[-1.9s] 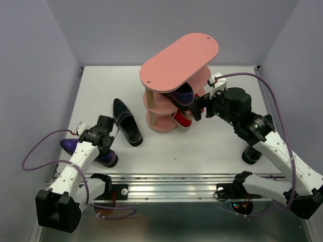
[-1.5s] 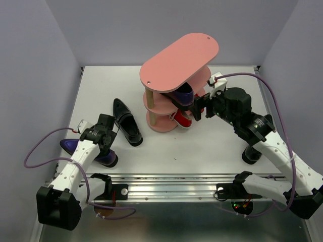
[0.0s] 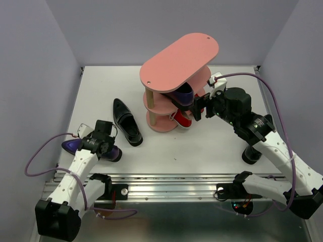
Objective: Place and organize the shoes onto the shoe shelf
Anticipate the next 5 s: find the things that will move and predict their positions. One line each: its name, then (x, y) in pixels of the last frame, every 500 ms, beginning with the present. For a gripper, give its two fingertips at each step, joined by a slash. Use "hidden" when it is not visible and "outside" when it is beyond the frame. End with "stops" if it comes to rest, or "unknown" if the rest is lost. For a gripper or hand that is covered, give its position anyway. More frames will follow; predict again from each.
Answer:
purple loafer: (92, 150) (88, 134) (104, 130) (122, 129) (144, 133) (160, 137) (170, 142) (176, 146) stops
robot's left gripper: (110, 143)/(110, 143) (102, 125)/(102, 125) (115, 119)/(115, 119) (143, 126)/(143, 126) (166, 132)/(166, 132) (181, 138)/(181, 138) (190, 144)/(190, 144) (191, 146)/(206, 143) (184, 122)/(199, 118) (139, 88)/(155, 83) (120, 79)/(136, 72)
robot's right gripper: (189, 106)/(206, 97) (189, 106)/(206, 97) (188, 106)/(205, 97) (189, 105)/(206, 96) (194, 100)/(213, 94) (206, 94)/(227, 91) (206, 94)/(227, 92) (212, 94)/(233, 92) (210, 105)/(230, 101) (188, 140)/(202, 134) (186, 152)/(199, 148)

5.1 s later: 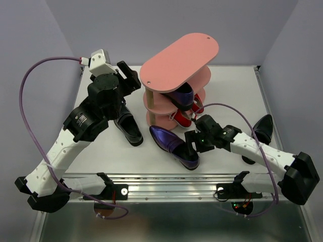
purple loafer: (175, 147) (174, 148) (174, 149) (183, 126) (211, 105) (236, 99) (233, 105) (230, 102) (233, 96) (228, 91) (222, 85)
robot's left gripper: (119, 78)/(135, 72) (118, 77)/(134, 71) (119, 77)/(135, 71) (119, 77)/(134, 70) (119, 77)/(134, 70) (119, 77)/(134, 71) (119, 77)/(135, 71) (120, 79)/(135, 73) (118, 79)/(134, 73) (114, 79)/(130, 73) (114, 81)/(130, 75)
robot's right gripper: (185, 154)/(198, 150) (190, 153)/(190, 153) (191, 153)/(191, 153) (201, 135)/(202, 135) (228, 119)/(228, 119) (248, 120)/(248, 120) (245, 125)/(245, 125) (240, 122)/(240, 122) (241, 115)/(241, 115) (243, 108)/(243, 108) (235, 98)/(235, 98)

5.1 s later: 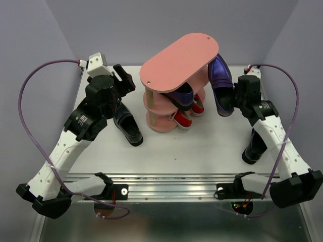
purple loafer: (221, 84) (213, 85) (209, 79) (203, 77) (200, 76) (197, 76) (197, 76) (196, 76) (195, 76) (194, 74) (194, 73)
robot's right gripper: (234, 98)/(234, 98) (227, 96)/(228, 96) (224, 85)/(224, 85) (217, 81)/(217, 81) (213, 80)/(213, 80) (207, 74)/(215, 73) (204, 76)/(221, 75) (202, 87)/(218, 85) (204, 88)/(215, 86) (204, 85)/(214, 83) (202, 81)/(212, 80)

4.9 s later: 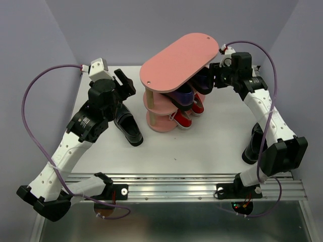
black loafer: (257, 140) (257, 140) (257, 140) (257, 140) (257, 140) (256, 138) (246, 132) (227, 122) (224, 119) (224, 119) (226, 116)
robot's left gripper: (116, 86)/(131, 80) (115, 87)/(130, 81) (113, 87)/(129, 81) (112, 88)/(128, 83) (115, 87)/(131, 83) (119, 85)/(135, 81) (124, 84)/(139, 80) (124, 84)/(139, 80) (120, 83)/(136, 79) (116, 86)/(131, 82) (117, 86)/(132, 83)
robot's right gripper: (203, 82)/(212, 80) (202, 79)/(217, 79) (228, 85)/(248, 90) (240, 118)/(257, 129) (250, 132)/(264, 144) (245, 135)/(256, 147) (243, 130)/(243, 130) (222, 123)/(222, 123) (217, 106)/(233, 111) (228, 116)/(242, 125) (228, 129)/(231, 131)

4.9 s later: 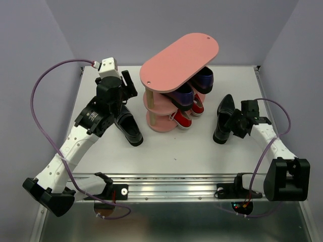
black loafer: (224, 119) (235, 104) (246, 78) (244, 41) (229, 28) (217, 28) (209, 29) (201, 37) stops
robot's left gripper: (117, 86)/(132, 83) (116, 86)/(132, 83) (114, 88)/(129, 84) (112, 88)/(127, 84) (110, 89)/(126, 85) (110, 91)/(125, 86) (110, 91)/(125, 86) (110, 91)/(125, 86) (110, 92)/(125, 88) (111, 93)/(126, 89) (116, 125)/(128, 118)
robot's right gripper: (225, 128)/(234, 133) (238, 128)/(238, 128) (256, 97)/(256, 97) (260, 52)/(260, 52) (246, 41)/(246, 41) (235, 41)/(235, 41) (227, 41)/(227, 41) (222, 35)/(228, 35) (215, 34)/(230, 34) (215, 35)/(232, 35) (226, 44)/(244, 42)

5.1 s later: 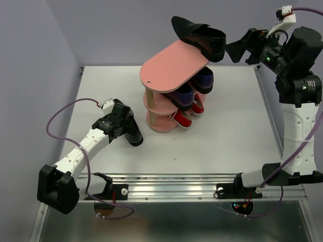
black loafer: (128, 122) (128, 122) (126, 120) (126, 98) (127, 70) (130, 47) (145, 45) (160, 48) (168, 49) (172, 48) (184, 42)
robot's left gripper: (117, 132)/(129, 125) (123, 137)/(129, 132) (121, 132)/(121, 132) (96, 100)/(96, 100) (100, 77)/(100, 77) (121, 69)/(121, 69) (134, 68)/(134, 68) (152, 70)/(152, 70) (160, 71)/(160, 71) (166, 65)/(166, 65) (180, 66)/(180, 66)
robot's right gripper: (225, 46)/(243, 44) (221, 52)/(239, 51) (221, 52)/(239, 51) (222, 51)/(239, 50) (223, 51)/(240, 50) (222, 51)/(240, 50) (221, 52)/(239, 52) (221, 54)/(238, 54) (220, 56)/(237, 55) (219, 57)/(235, 56) (219, 59)/(235, 58)

